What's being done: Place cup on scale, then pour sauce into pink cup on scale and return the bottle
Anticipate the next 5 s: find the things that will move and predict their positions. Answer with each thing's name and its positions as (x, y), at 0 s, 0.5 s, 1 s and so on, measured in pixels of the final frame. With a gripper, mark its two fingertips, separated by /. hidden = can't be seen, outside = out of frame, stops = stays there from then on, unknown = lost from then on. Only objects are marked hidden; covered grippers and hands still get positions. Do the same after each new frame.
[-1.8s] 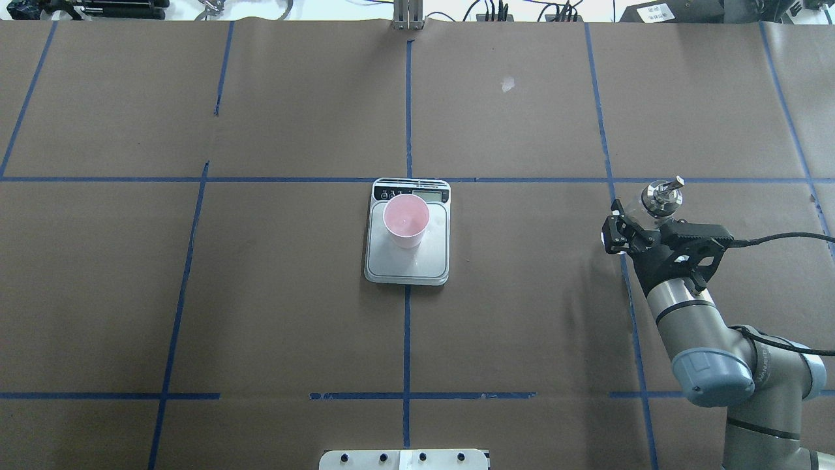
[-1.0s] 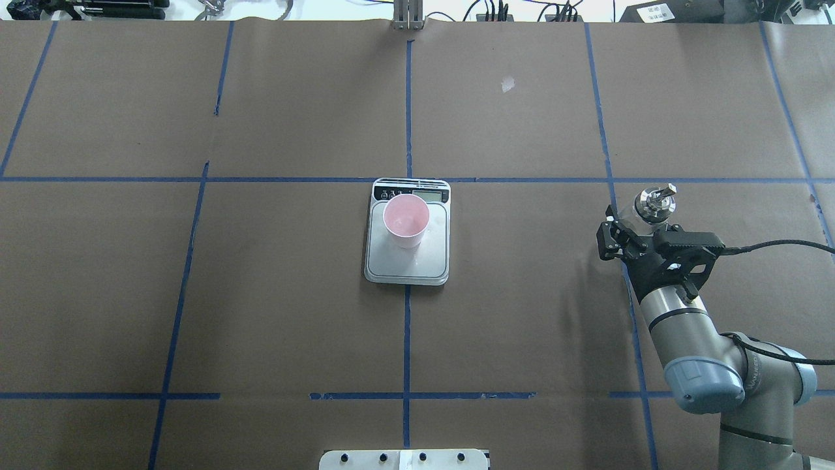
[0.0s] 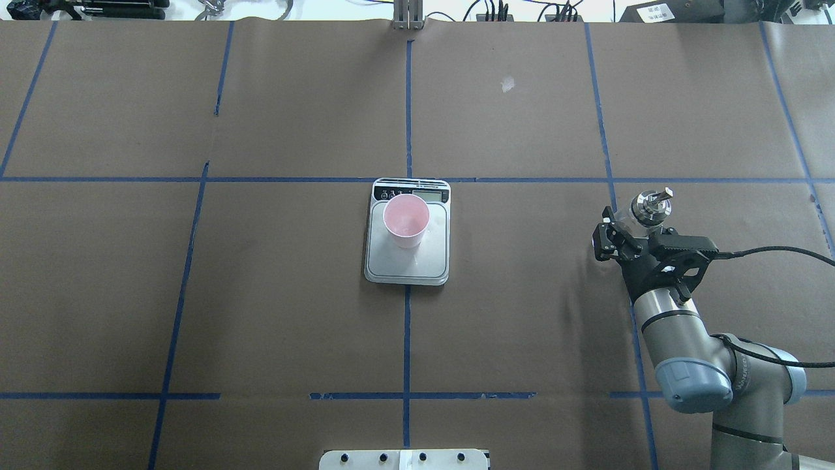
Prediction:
black two-finger gripper: (609, 211)/(645, 221) (610, 214)/(645, 223) (606, 216)/(652, 222) (604, 217)/(655, 221) (603, 217)/(656, 221) (601, 222)/(656, 226) (601, 230)/(655, 232) (608, 243)/(663, 241) (633, 254)/(688, 250) (673, 256)/(727, 253) (698, 247)/(752, 242)

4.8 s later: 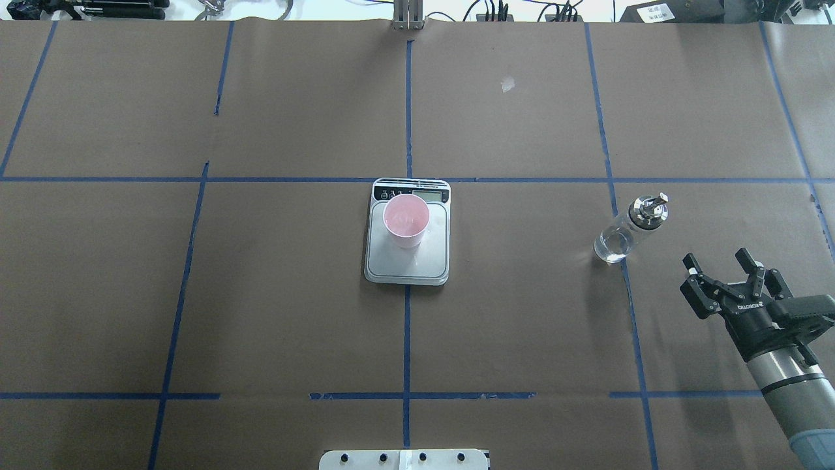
black two-finger gripper: (689, 259)/(742, 253) (718, 225)/(773, 219) (766, 183)/(823, 174) (804, 150)/(834, 142) outside outside outside outside outside outside outside

